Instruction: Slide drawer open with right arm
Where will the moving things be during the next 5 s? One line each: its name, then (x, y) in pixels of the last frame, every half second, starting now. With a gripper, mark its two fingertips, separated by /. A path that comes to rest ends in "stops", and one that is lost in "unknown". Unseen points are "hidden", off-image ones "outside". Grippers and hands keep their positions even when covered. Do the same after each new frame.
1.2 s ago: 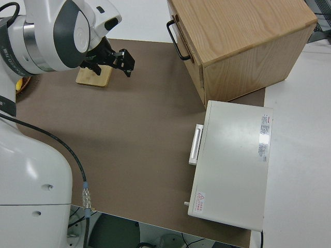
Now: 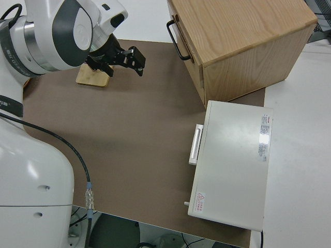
wooden drawer with black handle: (219, 32) (219, 32) (219, 32) (219, 32) (219, 32) (219, 32) (219, 32) (212, 35) (191, 42) (171, 50) (152, 57)
small green box: hidden hidden hidden hidden hidden hidden hidden (193, 53) (175, 60) (155, 67) (135, 75)
black two-finger gripper: (141, 75)/(111, 76) (146, 47)/(130, 62) (154, 29)/(148, 53) (167, 28)/(167, 50) (176, 29)/(178, 48) (177, 34)/(179, 46) (179, 39)/(179, 43) (171, 42)/(172, 46) (150, 49)/(151, 54) (130, 57)/(131, 61) (110, 65)/(112, 69)

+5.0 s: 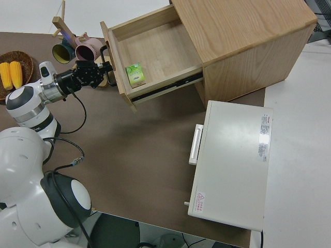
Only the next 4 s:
black two-finger gripper: (110, 65)/(112, 69) (108, 65)/(110, 70) (100, 65)/(101, 72) (91, 65)/(90, 74) (81, 65)/(79, 76) (100, 70)/(83, 75) (122, 72)/(96, 74) (142, 73)/(113, 73) (157, 73)/(125, 72)

